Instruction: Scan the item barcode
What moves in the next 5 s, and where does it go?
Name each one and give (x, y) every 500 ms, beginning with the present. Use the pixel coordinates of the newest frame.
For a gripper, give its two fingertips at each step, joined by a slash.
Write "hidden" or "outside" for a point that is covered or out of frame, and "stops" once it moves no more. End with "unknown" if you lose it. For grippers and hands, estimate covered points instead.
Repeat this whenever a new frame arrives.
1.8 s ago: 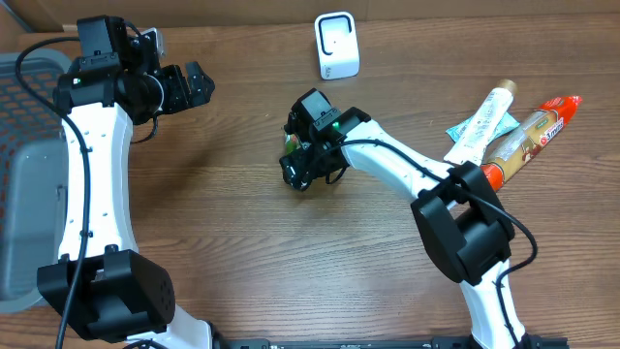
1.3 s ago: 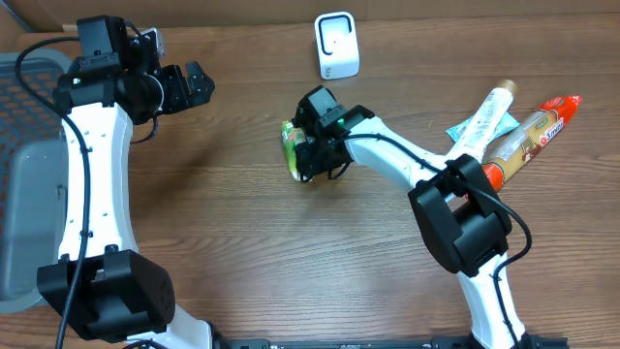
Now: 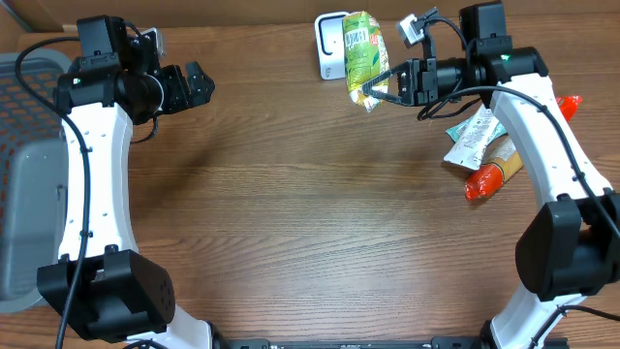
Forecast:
green snack packet: (365, 59) (362, 57) (355, 12) (338, 35) (335, 37) (338, 34) (341, 32) (367, 31) (490, 34) (506, 125) (509, 142)
robot's right gripper: (360, 89)/(360, 88) (363, 92)/(363, 91) (359, 15)/(360, 14) (373, 53)/(373, 52) (370, 54)/(371, 53) (368, 37)/(368, 36) (378, 37)/(379, 36) (375, 55)/(375, 54) (484, 72)/(486, 72) (480, 128)/(500, 140) (479, 85)/(529, 108)

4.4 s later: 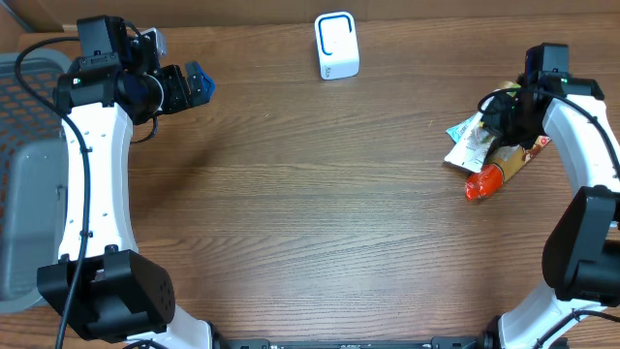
green snack packet: (506, 122) (508, 138) stops
robot's left gripper: (164, 100)/(208, 85) (164, 100)/(208, 85) (164, 100)/(208, 85) (164, 101)/(208, 85) (164, 101)/(208, 85) (164, 101)/(208, 85) (164, 101)/(208, 85) (163, 106)/(207, 91) (123, 89)/(176, 75) (143, 165)/(200, 162) (163, 194)/(217, 193)
robot's right gripper: (486, 129)/(495, 134) (483, 91)/(529, 114) (489, 103)/(547, 117) (539, 129)/outside (470, 179)/(529, 174) (455, 198)/(509, 194) stops

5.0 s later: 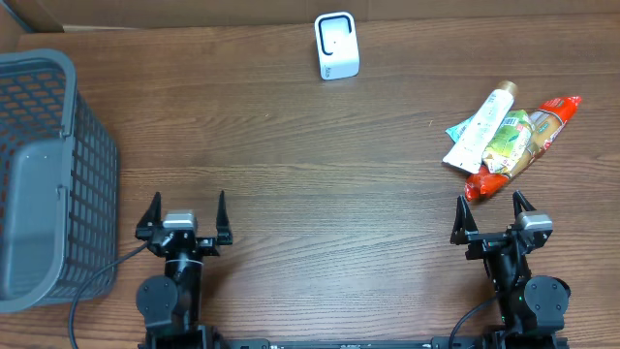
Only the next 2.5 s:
robot's left gripper: (163, 194)/(217, 193) (172, 204)/(225, 203) stops

